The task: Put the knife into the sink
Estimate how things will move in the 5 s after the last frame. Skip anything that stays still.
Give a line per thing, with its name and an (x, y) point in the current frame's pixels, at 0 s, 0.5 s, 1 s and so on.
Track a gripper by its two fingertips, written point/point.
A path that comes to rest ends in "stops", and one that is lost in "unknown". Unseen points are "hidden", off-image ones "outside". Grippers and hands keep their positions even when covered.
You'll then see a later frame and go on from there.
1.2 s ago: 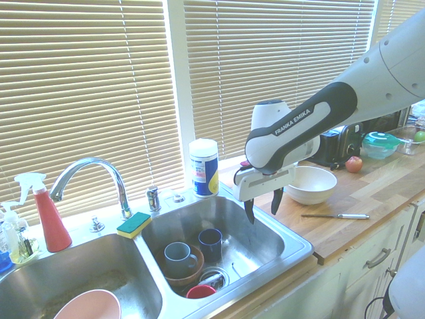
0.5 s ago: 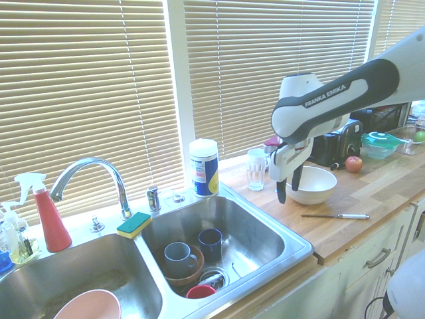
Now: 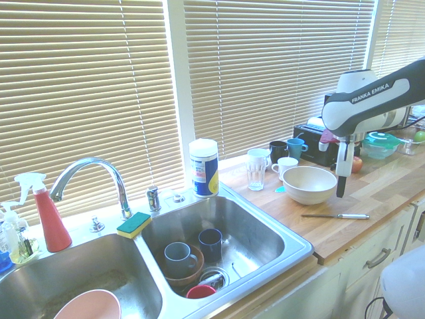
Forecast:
knife with silver handle: (335, 216) (335, 216) (335, 216) (335, 216) (336, 214) (335, 216) (334, 217) (314, 205) (265, 205) (221, 233) (214, 249)
Franka robot gripper: (339, 197)/(341, 185) (346, 213)/(347, 199) (353, 227)/(352, 212) (353, 222)/(353, 213) (354, 220)/(354, 215) (355, 223)/(355, 219) (354, 223)/(355, 219) (333, 214)/(335, 209) (279, 219)/(283, 215) (228, 248)/(232, 246) (219, 264)/(224, 262)

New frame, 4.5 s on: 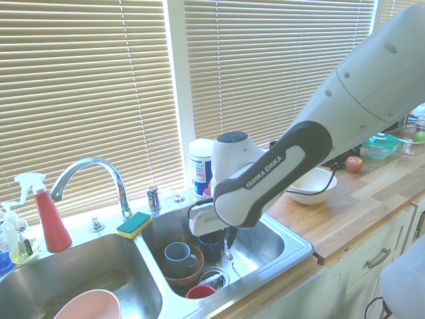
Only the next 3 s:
knife with silver handle: (218, 235) (214, 250) (209, 264) stops
Franka robot gripper: (224, 250)/(229, 248) (219, 265)/(224, 263) (213, 280)/(219, 278) (211, 285)/(218, 282) (207, 286)/(216, 283) (202, 278)/(215, 275) (200, 263)/(219, 258)

